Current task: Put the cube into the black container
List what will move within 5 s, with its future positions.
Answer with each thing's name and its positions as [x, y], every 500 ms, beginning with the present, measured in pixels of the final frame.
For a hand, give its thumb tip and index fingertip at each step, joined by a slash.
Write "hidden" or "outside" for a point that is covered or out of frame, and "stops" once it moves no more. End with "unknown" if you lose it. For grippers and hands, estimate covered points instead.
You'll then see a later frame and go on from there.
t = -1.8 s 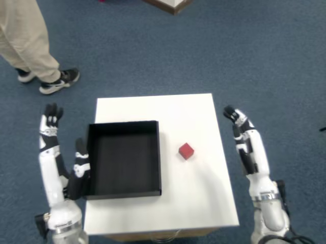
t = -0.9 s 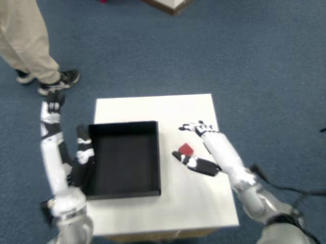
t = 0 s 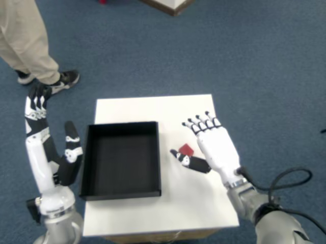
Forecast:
left robot hand: [69, 123]/[34, 87] [61, 124]/[25, 87] [58, 127]/[22, 89] [62, 122]/[26, 86] [65, 118]/[28, 80] [69, 117]/[34, 78] [71, 118]/[35, 80] [72, 127]/[37, 83] [77, 130]/[42, 85] [80, 133]/[45, 89] [82, 135]/[48, 90]
right robot hand: [171, 151]/[183, 124] [187, 145]/[199, 125] [192, 155]/[204, 136] [187, 158]/[198, 138] [182, 159]/[193, 140] [178, 160]/[189, 141] [178, 161]/[189, 142] [184, 163]/[196, 147] [188, 163]/[200, 150] [184, 164]/[196, 152] [181, 164]/[193, 151]

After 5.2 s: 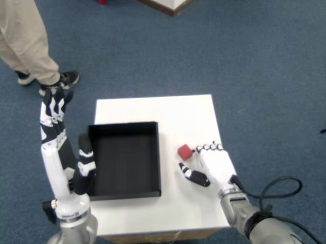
red cube: [185, 152] [185, 152] [184, 153] [183, 154] [183, 155] [183, 155] [183, 155] [180, 156] stops
left robot hand: [84, 135]/[48, 90] [85, 135]/[51, 91] [89, 136]/[56, 92] [95, 139]/[61, 94] [99, 143]/[66, 96] [100, 141]/[67, 95] [102, 141]/[69, 95] [107, 139]/[76, 97] [107, 138]/[77, 95] [111, 139]/[79, 95] [113, 140]/[83, 95]
right robot hand: [180, 164]/[193, 151] [179, 160]/[191, 148] [178, 161]/[190, 148] [180, 162]/[191, 153] [183, 162]/[193, 155] [183, 162]/[193, 155] [179, 166]/[190, 156] [175, 169]/[187, 158] [172, 162]/[184, 149] [172, 159]/[185, 146] [173, 160]/[185, 147]

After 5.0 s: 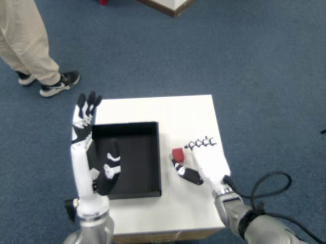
red cube: [178, 155] [178, 155] [174, 156] [173, 156] stops
left robot hand: [113, 140]/[83, 95] [116, 140]/[85, 94] [120, 146]/[91, 100] [121, 148]/[92, 101] [122, 149]/[92, 100] [123, 146]/[91, 98] [122, 145]/[90, 98] [124, 145]/[89, 98] [126, 147]/[91, 98] [128, 154]/[95, 103] [130, 157]/[99, 108]
right robot hand: [173, 160]/[185, 147] [173, 164]/[185, 150] [168, 164]/[180, 151] [164, 154]/[176, 143] [162, 150]/[175, 141] [162, 154]/[174, 144] [165, 155]/[176, 145] [166, 154]/[177, 145] [168, 157]/[179, 148] [172, 161]/[183, 154] [169, 166]/[180, 157]

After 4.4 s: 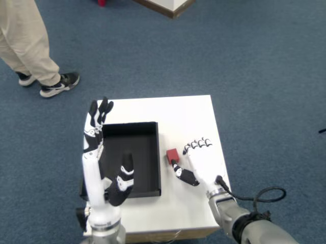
red cube: [173, 156] [171, 156] [170, 156] [168, 156] [166, 155] stops
left robot hand: [127, 154]/[94, 102] [130, 157]/[99, 107] [132, 160]/[103, 112] [135, 162]/[108, 115] [139, 163]/[113, 116] [138, 164]/[111, 116] [135, 161]/[106, 112] [133, 159]/[103, 109] [131, 158]/[100, 105] [131, 154]/[97, 99] [128, 150]/[94, 96]
right robot hand: [173, 161]/[184, 153] [170, 165]/[181, 157] [167, 169]/[178, 160] [164, 171]/[175, 161] [163, 167]/[173, 155] [166, 158]/[175, 145] [166, 153]/[174, 138] [164, 153]/[171, 136] [163, 155]/[169, 137] [161, 154]/[168, 135] [160, 153]/[166, 134]

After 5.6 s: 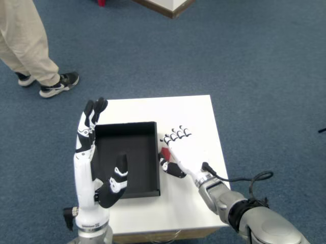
red cube: [165, 155] [165, 155] [166, 155] [166, 155] [166, 156] [167, 156] [167, 158] [166, 159] [166, 159] [169, 162] [171, 165]
left robot hand: [122, 155]/[90, 101] [121, 153]/[88, 100] [123, 150]/[87, 97] [124, 151]/[89, 97] [129, 152]/[94, 97] [132, 156]/[96, 98] [133, 159]/[98, 101] [132, 159]/[96, 101] [132, 158]/[94, 100] [134, 158]/[97, 102] [138, 159]/[101, 103]
right robot hand: [159, 154]/[161, 140] [161, 156]/[163, 141] [162, 163]/[168, 143] [166, 165]/[172, 145] [169, 167]/[173, 150] [169, 168]/[174, 151] [164, 169]/[170, 151] [162, 169]/[169, 150] [162, 168]/[170, 151] [166, 169]/[174, 156] [169, 175]/[177, 159]

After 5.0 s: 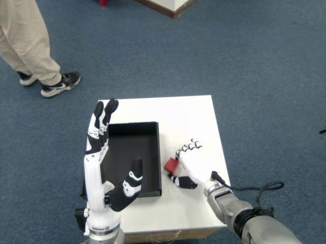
red cube: [171, 165] [173, 168] [171, 160] [168, 152] [158, 145] [142, 142] [129, 141] [126, 144] [132, 149] [134, 157] [130, 161]
left robot hand: [138, 159]/[100, 103] [138, 160]/[102, 103] [131, 157]/[95, 100] [123, 156]/[87, 99] [107, 154]/[70, 99] [97, 155]/[60, 101] [99, 153]/[63, 100] [103, 151]/[68, 101] [113, 155]/[78, 104] [121, 160]/[86, 107] [126, 159]/[91, 107]
right robot hand: [169, 174]/[177, 159] [170, 176]/[179, 161] [168, 170]/[177, 154] [163, 161]/[174, 146] [154, 154]/[165, 137] [137, 153]/[148, 131] [124, 153]/[135, 130] [123, 155]/[131, 133] [130, 160]/[137, 139] [132, 169]/[138, 148] [130, 175]/[134, 153]

